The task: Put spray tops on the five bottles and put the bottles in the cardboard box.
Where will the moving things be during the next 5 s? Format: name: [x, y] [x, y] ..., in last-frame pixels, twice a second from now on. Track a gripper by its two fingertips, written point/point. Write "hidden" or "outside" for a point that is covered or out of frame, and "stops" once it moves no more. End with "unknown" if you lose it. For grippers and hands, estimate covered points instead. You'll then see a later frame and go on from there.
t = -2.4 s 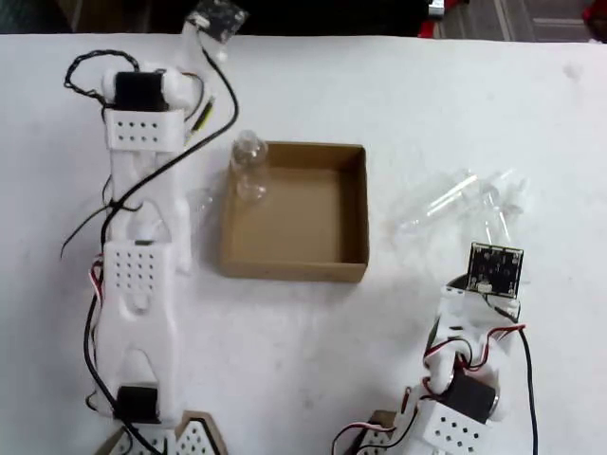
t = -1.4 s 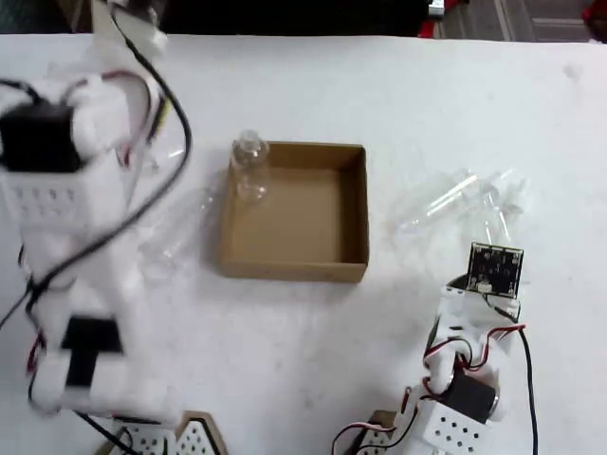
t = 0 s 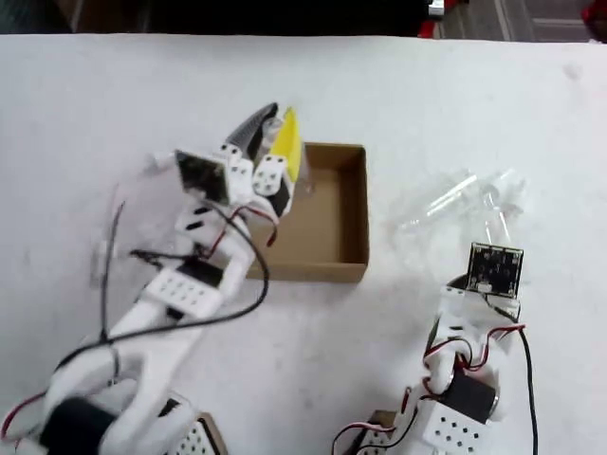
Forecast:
clear plastic bottle: [287, 156] [298, 168] stops
left gripper: [276, 103]/[291, 106] [302, 119]/[316, 124] [306, 121]/[320, 126] [298, 114]/[312, 118] [298, 111]/[324, 119] [299, 109]/[335, 120] [286, 99]/[333, 111] [218, 58]/[278, 66] [42, 124]/[96, 114] [49, 167]/[103, 163] [109, 198]/[165, 206]

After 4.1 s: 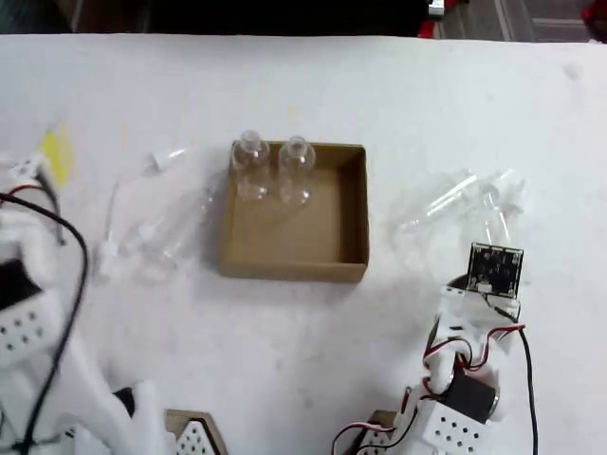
left gripper: [2, 142]/[53, 129] [61, 173]/[115, 172] [121, 204]/[177, 215] [133, 204]/[187, 217] [133, 197]/[184, 208] [133, 190]/[180, 200] [149, 184]/[195, 190] [166, 178]/[211, 180] [168, 180]/[206, 182] [170, 183]/[201, 185] [173, 185]/[196, 187]

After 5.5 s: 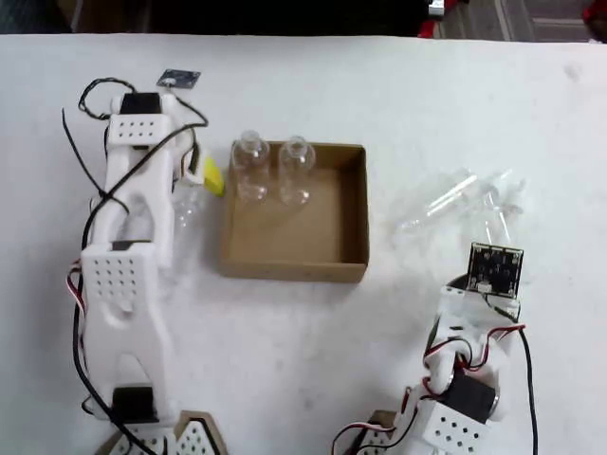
clear plastic bottle: [173, 230] [173, 230] [171, 233] [168, 237] [167, 239] [173, 242] [171, 242] [175, 227] [180, 208] [195, 209] [212, 224]
left gripper: [171, 189]/[223, 196] [170, 189]/[220, 197] [167, 193]/[208, 203] [166, 202]/[192, 215] [167, 204]/[194, 216] [169, 199]/[213, 210] [170, 199]/[188, 208] [174, 181]/[192, 187] [180, 157]/[198, 161] [198, 158]/[217, 162] [212, 159]/[232, 159]

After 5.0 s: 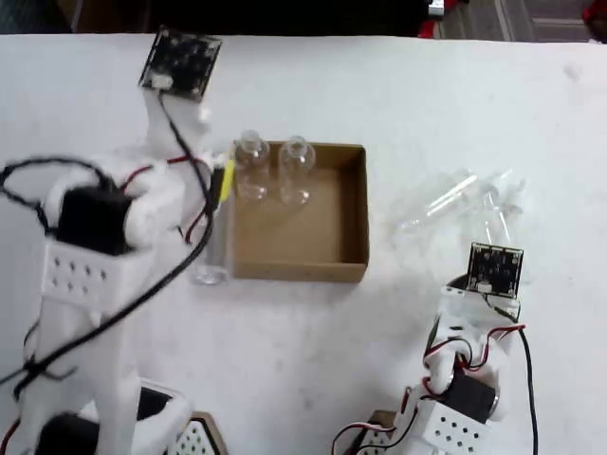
clear plastic bottle: [212, 224] [245, 196] [259, 193] [270, 209] [268, 219] [267, 227] stops
left gripper: [212, 159]/[232, 159] [224, 131]/[248, 135] [240, 143]/[262, 149] [254, 169]/[274, 175] [254, 178]/[276, 187] [254, 186]/[284, 200] [246, 186]/[303, 208] [218, 174]/[278, 185] [174, 175]/[237, 177] [130, 176]/[196, 169] [109, 176]/[163, 165]

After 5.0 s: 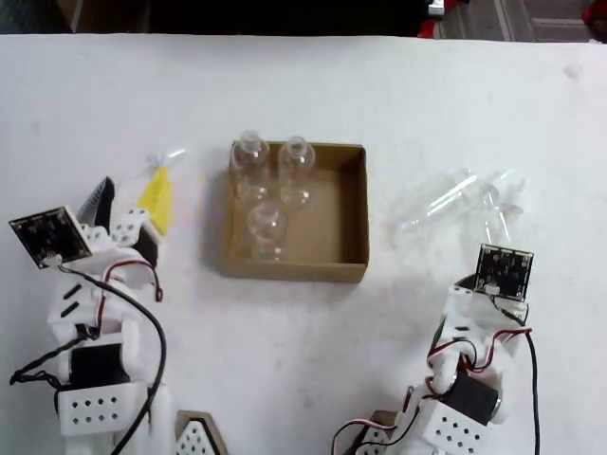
left gripper: [109, 176]/[163, 165] [106, 177]/[114, 176] [95, 187]/[102, 186] [113, 202]/[120, 201] [137, 210]/[145, 210] [160, 209]/[168, 210] [163, 208]/[171, 209] [163, 208]/[171, 209] [163, 208]/[171, 209] [166, 207]/[174, 209] [168, 207]/[175, 209]
right gripper: [485, 272]/[492, 275] [464, 268]/[471, 270] [464, 268]/[471, 270] [455, 269]/[463, 270] [446, 271]/[454, 272] [450, 271]/[458, 272] [478, 254]/[498, 257] [488, 225]/[524, 226] [464, 203]/[499, 192] [454, 214]/[469, 189] [458, 223]/[453, 191]

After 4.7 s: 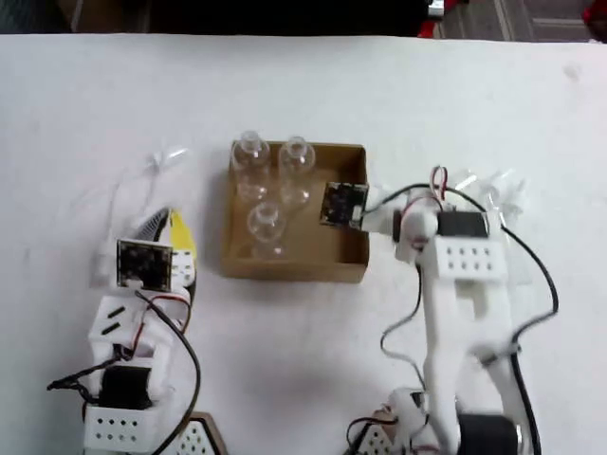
clear plastic bottle: [433, 204] [433, 204] [433, 204] [433, 204] [433, 204] [431, 205] [431, 206] [429, 197] [427, 186] [423, 177] [395, 174]
right gripper: [453, 227]/[455, 196] [460, 220]/[452, 188] [462, 215]/[446, 181] [461, 211]/[444, 178] [465, 207]/[450, 176] [464, 201]/[455, 183] [463, 198]/[456, 185] [460, 190]/[459, 177] [457, 179]/[463, 167] [451, 167]/[462, 156] [419, 158]/[432, 151]

